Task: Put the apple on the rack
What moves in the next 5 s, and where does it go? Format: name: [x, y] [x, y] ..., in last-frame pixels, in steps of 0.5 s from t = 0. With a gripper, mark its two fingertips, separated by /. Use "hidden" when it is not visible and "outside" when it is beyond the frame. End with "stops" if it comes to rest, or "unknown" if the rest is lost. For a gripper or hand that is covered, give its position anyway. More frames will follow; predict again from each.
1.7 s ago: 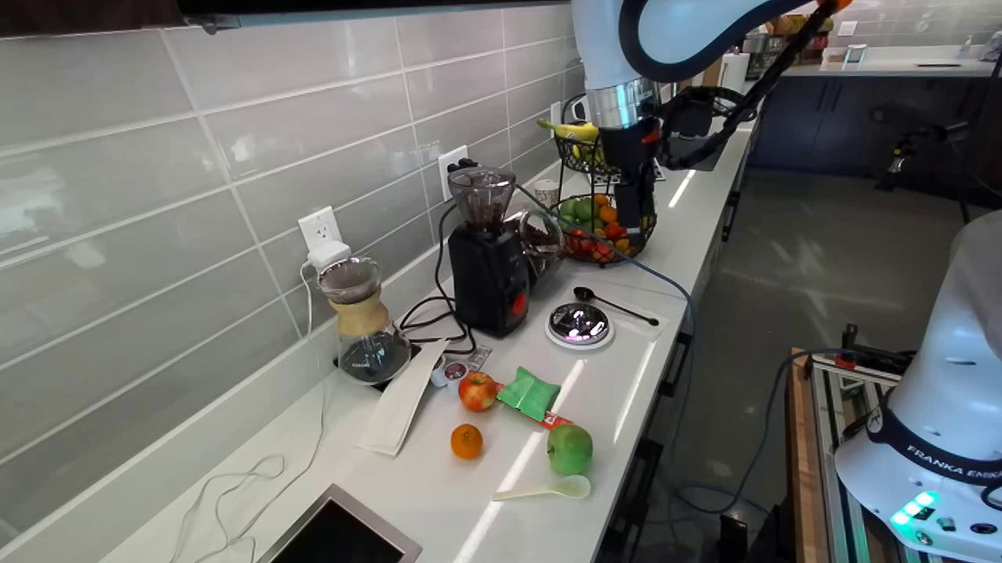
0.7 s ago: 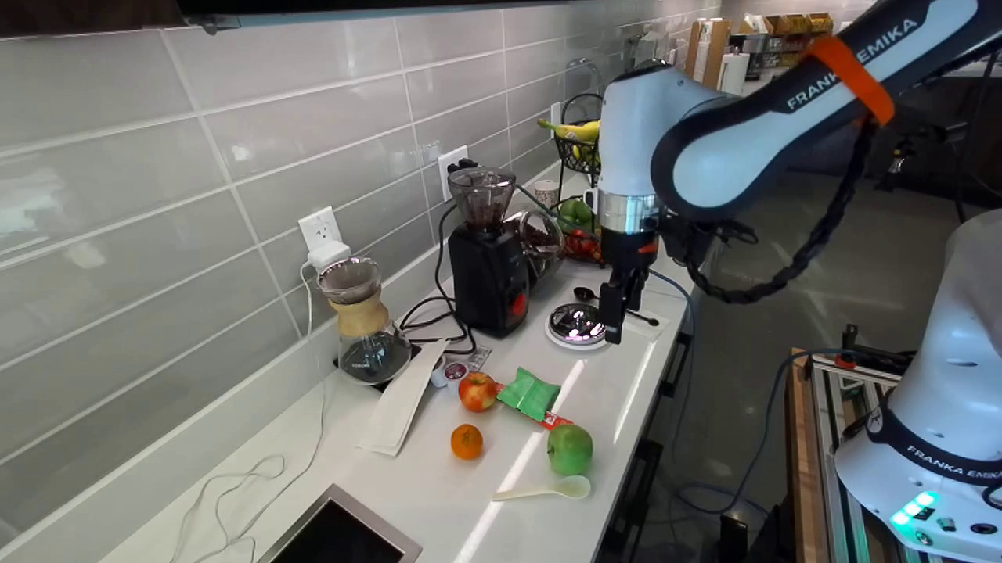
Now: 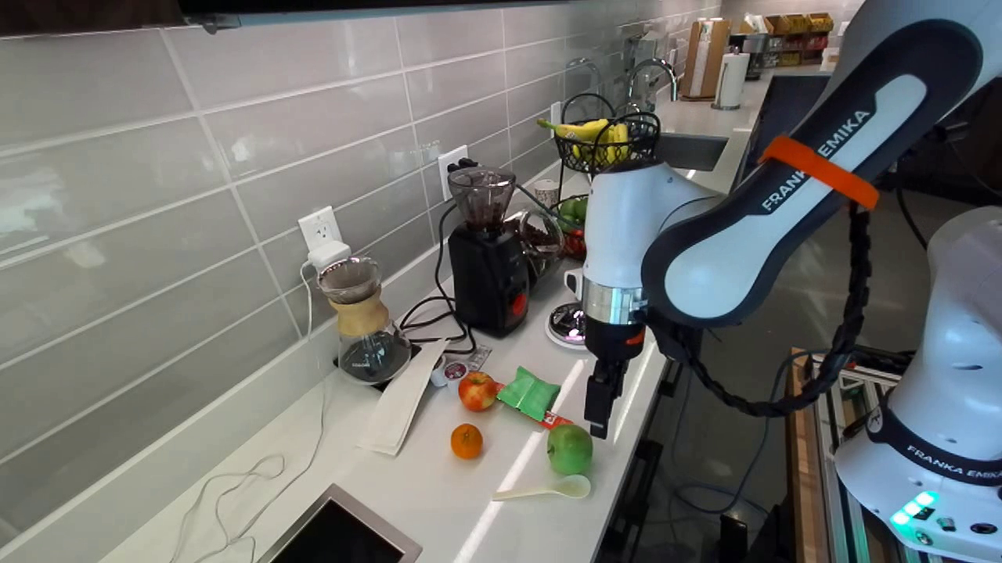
green apple: [570, 449] [570, 449] [570, 449] [570, 449] [570, 449] [570, 449] [573, 446] [577, 413] [585, 346] [593, 293] [598, 271]
gripper: [613, 394]/[599, 432] [599, 414]/[594, 461] [584, 412]/[585, 462] [576, 418]/[578, 468] [573, 423]/[574, 466] [572, 419]/[573, 467] [569, 424]/[569, 464] [589, 400]/[581, 431] [588, 327]/[576, 356] [599, 284]/[585, 313] [600, 271]/[586, 302]

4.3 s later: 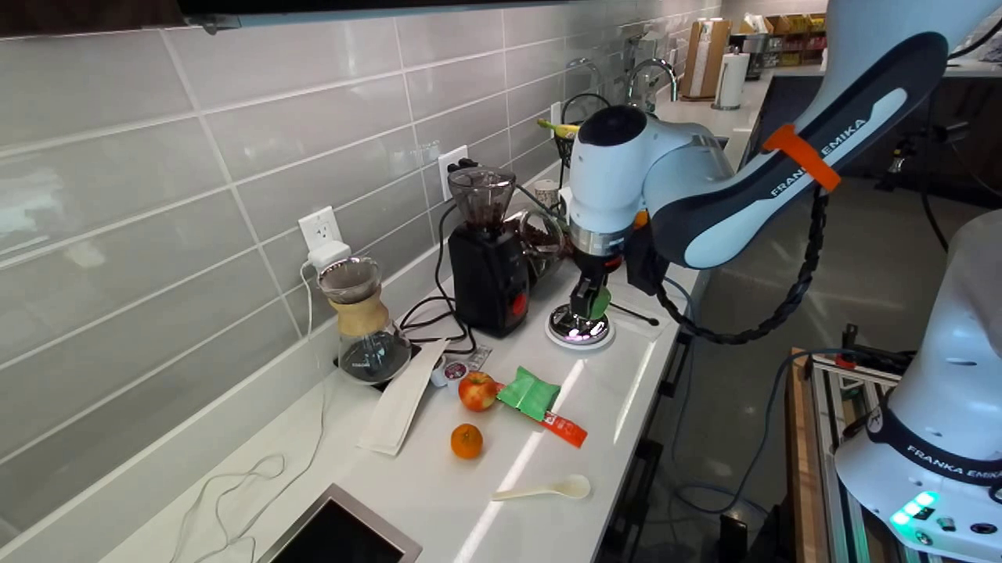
green apple: [592, 300] [596, 278] [601, 256] [616, 245] [624, 234] [622, 232] [625, 222] [628, 213] [623, 213] [616, 221] [614, 224]
gripper: [599, 283]/[585, 313] [599, 284]/[586, 314] [609, 241]/[595, 271] [625, 228]/[615, 259] [630, 219]/[625, 249] [628, 219]/[622, 249] [629, 198]/[627, 227] [628, 200]/[627, 228] [624, 201]/[622, 228] [625, 196]/[621, 230] [629, 186]/[620, 220]

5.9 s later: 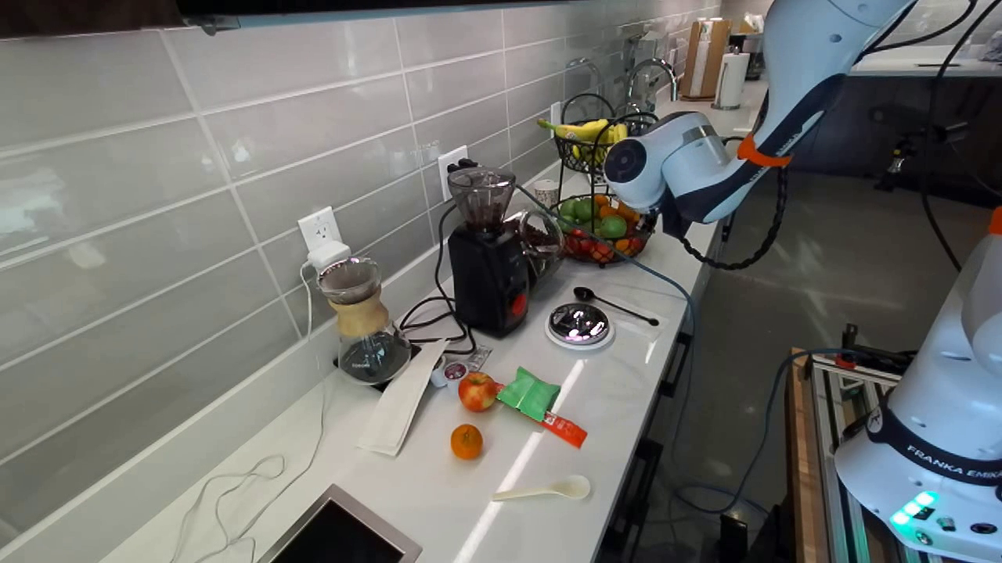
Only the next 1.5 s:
gripper: [668, 194]/[651, 228] [673, 213]/[650, 244] [663, 220]/[641, 248] [651, 219]/[633, 247]

